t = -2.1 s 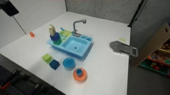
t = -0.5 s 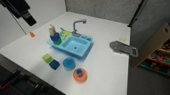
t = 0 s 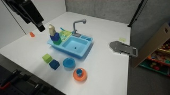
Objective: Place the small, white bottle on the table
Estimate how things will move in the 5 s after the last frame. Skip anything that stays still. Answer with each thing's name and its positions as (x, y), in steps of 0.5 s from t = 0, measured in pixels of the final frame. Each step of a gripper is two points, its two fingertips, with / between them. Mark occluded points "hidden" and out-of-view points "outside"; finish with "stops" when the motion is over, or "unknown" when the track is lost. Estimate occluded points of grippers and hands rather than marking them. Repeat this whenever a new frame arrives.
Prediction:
small white bottle: (52, 30) (52, 30) (52, 30) (52, 30) (52, 30) (52, 30) (53, 29) (55, 29) (62, 28) (70, 28) (79, 29)
gripper: (42, 31)/(30, 24) (47, 34)/(35, 26) (51, 31)/(40, 25) (55, 30)/(45, 24) (55, 28)/(45, 24) (56, 30)/(48, 26) (54, 30)/(51, 29) (55, 28)/(52, 26) (61, 26)/(58, 25) (71, 27)/(68, 26) (80, 29)/(77, 27)

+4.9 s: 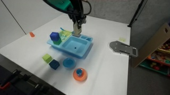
small white bottle: (77, 29) (86, 34) (92, 42) (93, 50) (94, 55) (95, 58) (95, 61) (95, 63) stops
gripper: (79, 29)/(76, 27) (88, 33)/(85, 30) (94, 42)/(90, 39) (95, 50)/(92, 47) (96, 55)/(93, 52) (96, 58)/(94, 55) (97, 62)/(95, 59) (96, 64)/(95, 61) (97, 65)/(94, 60) (100, 60)/(94, 51) (96, 54)/(90, 46)

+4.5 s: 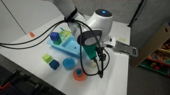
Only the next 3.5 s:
gripper: (100, 60)/(94, 52) (97, 54)/(90, 46) (88, 49)/(81, 42) (77, 42)/(70, 35) (67, 30)/(59, 26) (53, 17)/(43, 14) (44, 2)/(30, 0) (40, 0)/outside

